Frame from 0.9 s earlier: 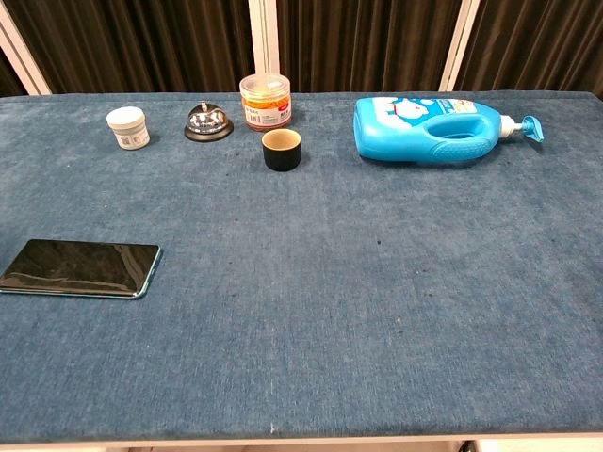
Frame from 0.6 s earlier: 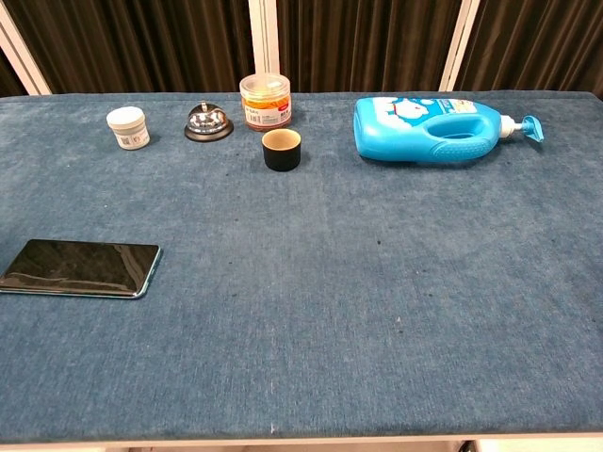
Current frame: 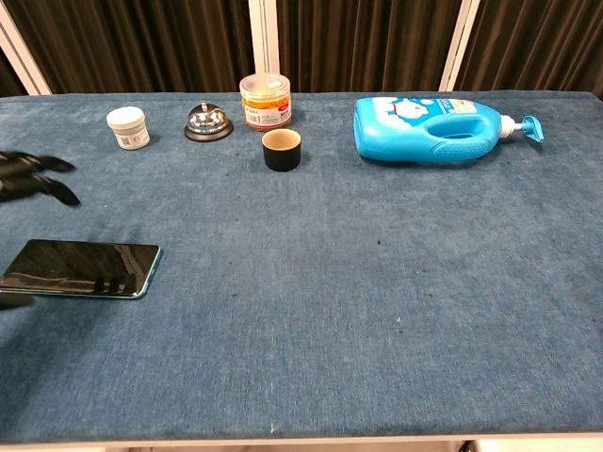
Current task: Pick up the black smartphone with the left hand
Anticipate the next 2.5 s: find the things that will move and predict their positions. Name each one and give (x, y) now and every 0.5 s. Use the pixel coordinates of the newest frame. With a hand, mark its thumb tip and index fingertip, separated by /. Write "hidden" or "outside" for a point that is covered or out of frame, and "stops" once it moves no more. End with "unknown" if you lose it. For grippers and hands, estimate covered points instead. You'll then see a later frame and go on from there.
black smartphone with teal back: (82, 269) (82, 269) (82, 268) (81, 259) (93, 244) (115, 232)
left robot hand: (34, 300)/(79, 203) (63, 301)/(94, 226) (75, 299)/(97, 241) (69, 283)/(98, 242) (88, 252)/(107, 220) (104, 234)/(131, 201)

